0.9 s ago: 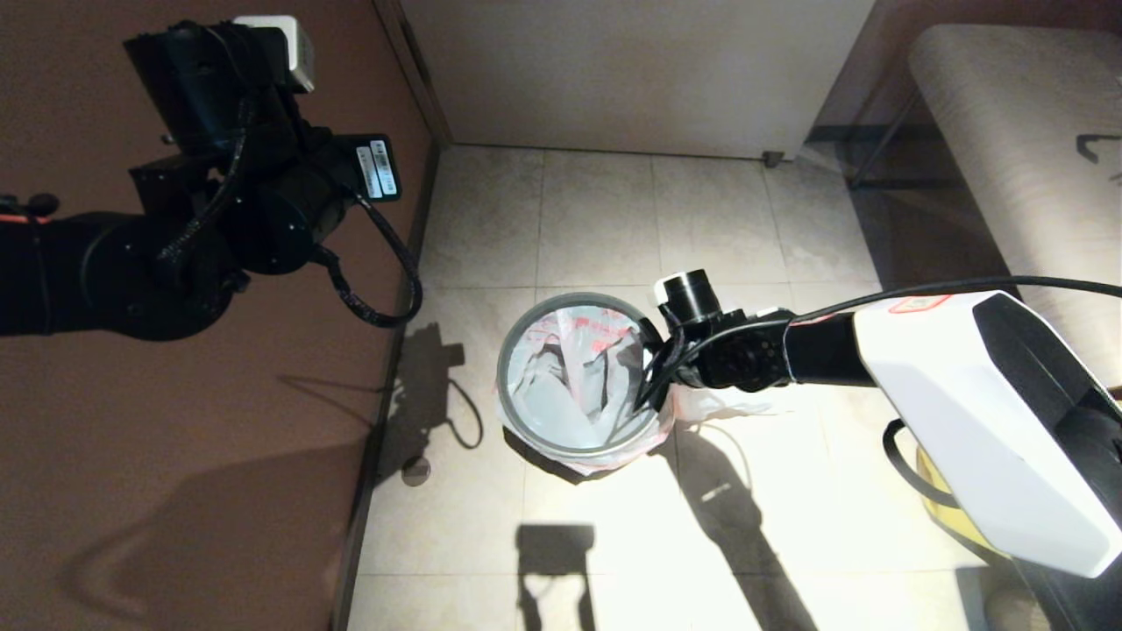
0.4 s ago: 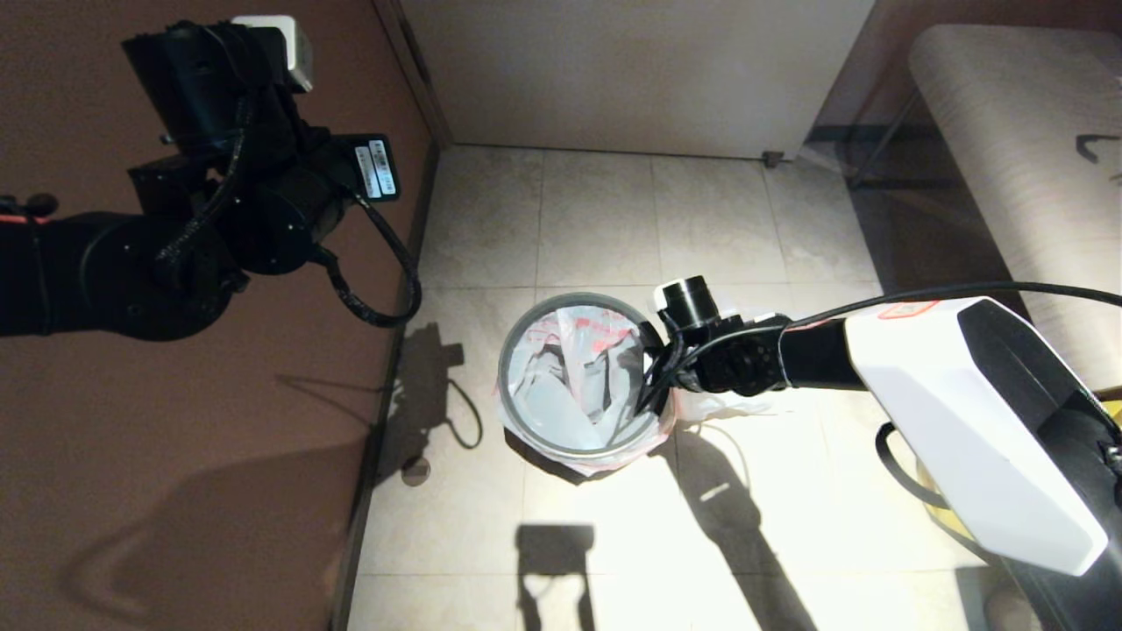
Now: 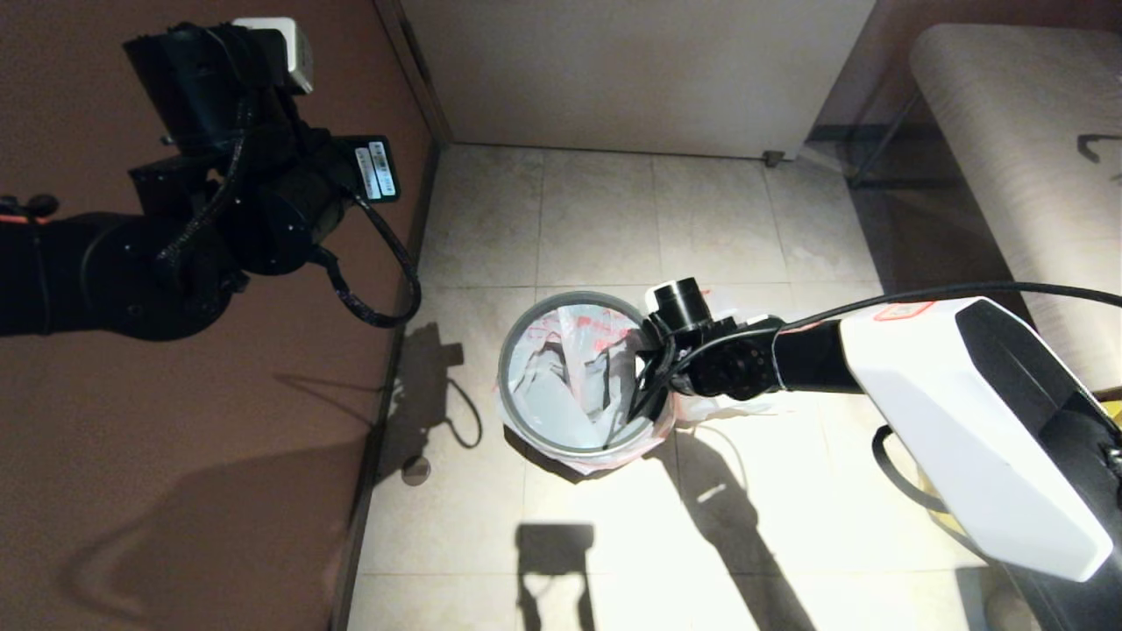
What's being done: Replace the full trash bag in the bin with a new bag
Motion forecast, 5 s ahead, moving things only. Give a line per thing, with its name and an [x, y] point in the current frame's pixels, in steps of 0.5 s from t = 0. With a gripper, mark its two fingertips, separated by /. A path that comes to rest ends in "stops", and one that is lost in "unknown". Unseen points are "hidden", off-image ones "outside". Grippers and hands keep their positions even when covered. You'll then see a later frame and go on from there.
robot's left gripper: [352, 153]/[354, 153] [393, 187]/[395, 187] [515, 292]/[516, 291] [521, 352]/[522, 351] [513, 394]/[514, 393] [513, 383]/[514, 383] [503, 273]/[504, 272] [356, 264]/[358, 264] [173, 284]/[176, 284] outside outside
robot's right gripper: [645, 364]/[682, 364] [637, 375]/[670, 382] [646, 363]/[647, 363] [640, 371]/[641, 372] [636, 383]/[637, 383] [643, 376]/[643, 376] [680, 292]/[681, 292] [856, 294]/[858, 294] [1070, 328]/[1072, 328] outside outside

